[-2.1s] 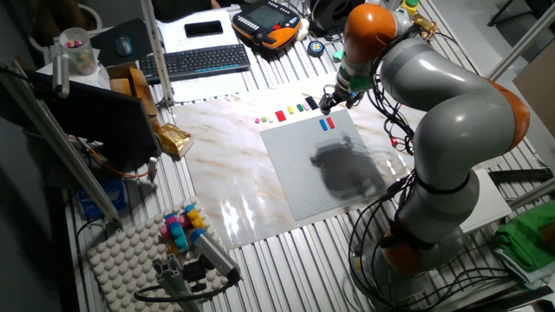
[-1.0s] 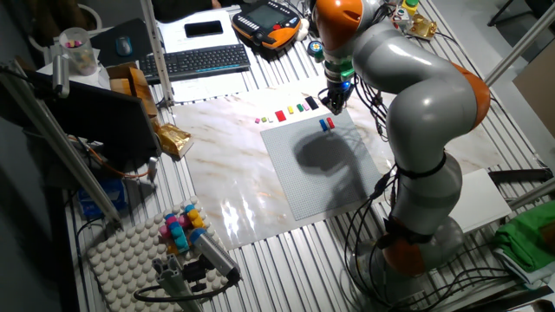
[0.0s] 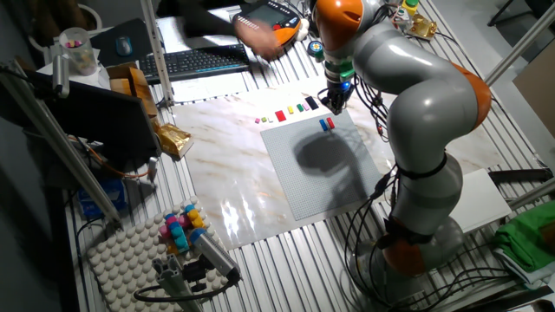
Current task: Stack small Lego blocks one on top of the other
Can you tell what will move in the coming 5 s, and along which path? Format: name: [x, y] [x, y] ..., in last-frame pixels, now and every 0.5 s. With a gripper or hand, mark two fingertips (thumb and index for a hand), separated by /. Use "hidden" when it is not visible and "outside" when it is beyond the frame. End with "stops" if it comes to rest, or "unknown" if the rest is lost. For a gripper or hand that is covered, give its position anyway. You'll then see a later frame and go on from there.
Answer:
black Lego block: [311, 102] [313, 101] [300, 93] [286, 78] [273, 62] [269, 58] [275, 64] [291, 82] [302, 95] [306, 98] [310, 101]
robot gripper: [336, 114]/[340, 110] [336, 114]/[340, 110] [336, 114]/[340, 110] [335, 114]/[340, 110] [335, 114]/[340, 110] [334, 114]/[339, 110] [331, 113]/[337, 110] [323, 111]/[331, 107] [316, 109]/[326, 106] [313, 109]/[321, 106] [310, 109]/[317, 107]
human hand: [278, 50]/[272, 58] [311, 94]/[307, 98] [298, 90]/[293, 98] [284, 75]/[280, 82] [269, 61]/[266, 67] [267, 56]/[263, 61] [274, 61]/[268, 65] [288, 77]/[284, 82] [299, 89]/[295, 94] [303, 92]/[298, 98] [306, 94]/[302, 102]

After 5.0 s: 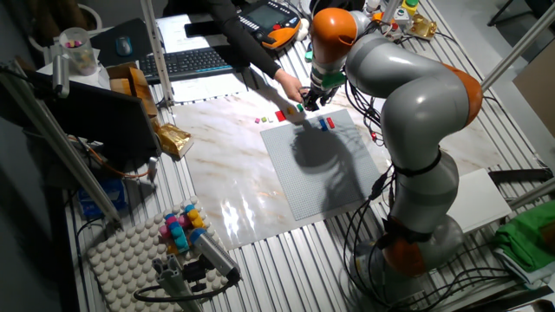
black Lego block: [310, 101] [313, 105] [313, 106] [314, 107] [316, 108] [317, 108] [324, 110] [329, 114] [328, 118] [327, 121] [327, 124]
robot gripper: [310, 109]/[317, 107] [310, 109]/[317, 107] [311, 109]/[318, 107] [312, 109]/[319, 107] [313, 110]/[320, 107] [315, 110]/[322, 107] [322, 112]/[329, 109] [326, 116]/[332, 114] [325, 119]/[331, 117] [324, 122]/[331, 120] [323, 125]/[330, 123]
human hand: [306, 94]/[302, 102] [308, 96]/[303, 103] [308, 97]/[303, 103] [303, 92]/[298, 99] [291, 79]/[287, 86] [279, 67]/[276, 74] [238, 21]/[232, 27] [221, 2]/[217, 7] [224, 3]/[220, 8] [227, 4]/[223, 10] [229, 4]/[225, 11]

